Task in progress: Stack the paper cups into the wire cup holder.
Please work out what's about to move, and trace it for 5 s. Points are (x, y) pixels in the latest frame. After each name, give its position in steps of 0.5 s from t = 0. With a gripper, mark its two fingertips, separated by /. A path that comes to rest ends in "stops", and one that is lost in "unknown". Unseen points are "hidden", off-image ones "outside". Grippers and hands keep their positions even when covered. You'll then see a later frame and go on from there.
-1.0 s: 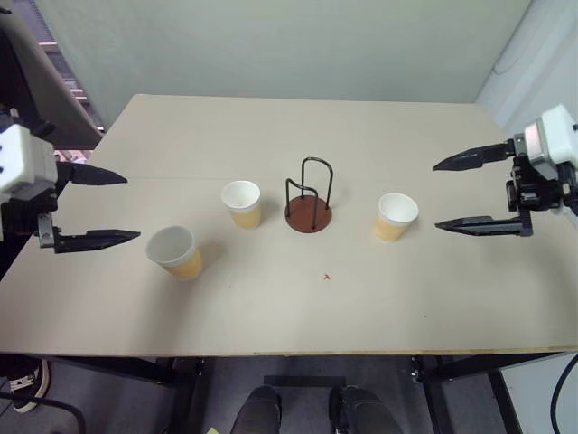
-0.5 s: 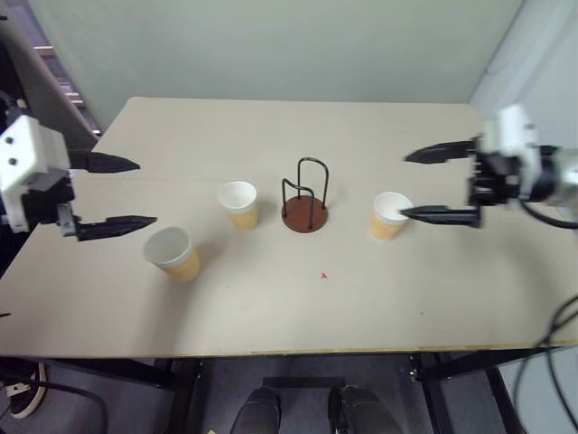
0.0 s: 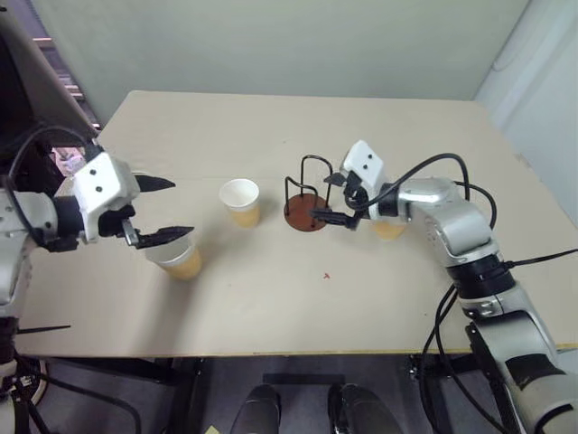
wire cup holder with brown base: (307, 198) (307, 198) (310, 230) (317, 269) stops
white and yellow paper cup: (394, 215) (394, 215) (393, 214) (392, 212) (392, 212) (392, 212) (392, 212) (366, 228) (340, 250) (324, 263) (324, 265)
left gripper: (175, 184)/(194, 228) (182, 185)/(201, 230) (200, 207)/(207, 254) (222, 235)/(216, 286) (230, 232)/(225, 283) (260, 192)/(267, 239) (265, 191)/(273, 238) (247, 197)/(253, 243) (225, 204)/(228, 250) (193, 211)/(193, 258) (180, 245)/(171, 289)
right gripper: (323, 180)/(309, 212) (308, 195)/(306, 204) (319, 228)/(320, 234) (337, 267)/(339, 274) (343, 259)/(352, 290) (389, 192)/(385, 230) (381, 209)/(377, 222) (362, 214)/(362, 236) (339, 215)/(342, 256) (347, 185)/(349, 237) (374, 160)/(379, 218)

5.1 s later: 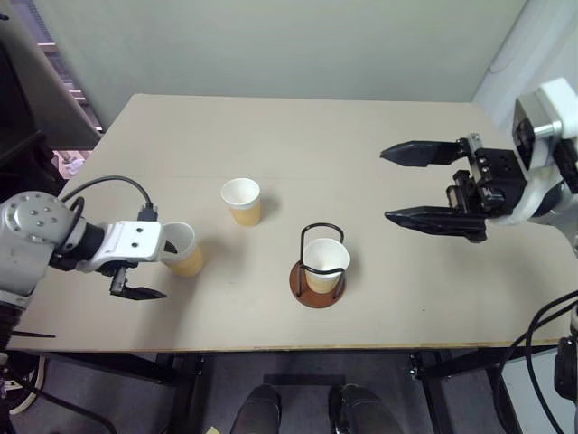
white and yellow paper cup: (180, 249) (192, 228) (264, 201) (339, 216) (333, 240) (327, 263) (329, 263) stops
white and yellow paper cup: (241, 203) (244, 203) (247, 203) (247, 203) (247, 203) (247, 203) (247, 201) (246, 198) (268, 196) (330, 216) (334, 243)
left gripper: (177, 252)/(167, 296) (184, 233)/(188, 260) (250, 207)/(262, 223) (322, 208)/(324, 231) (313, 198)/(303, 227) (304, 188)/(283, 223) (259, 188)/(251, 213) (248, 200)/(248, 213) (262, 202)/(266, 213) (315, 222)/(317, 237) (322, 243)/(305, 258)
right gripper: (379, 155)/(385, 214) (397, 156)/(400, 216) (409, 161)/(408, 222) (419, 167)/(413, 226) (421, 174)/(413, 232) (423, 181)/(414, 239) (409, 180)/(394, 229) (403, 179)/(386, 226) (408, 184)/(392, 233) (426, 197)/(415, 255) (433, 199)/(418, 256)

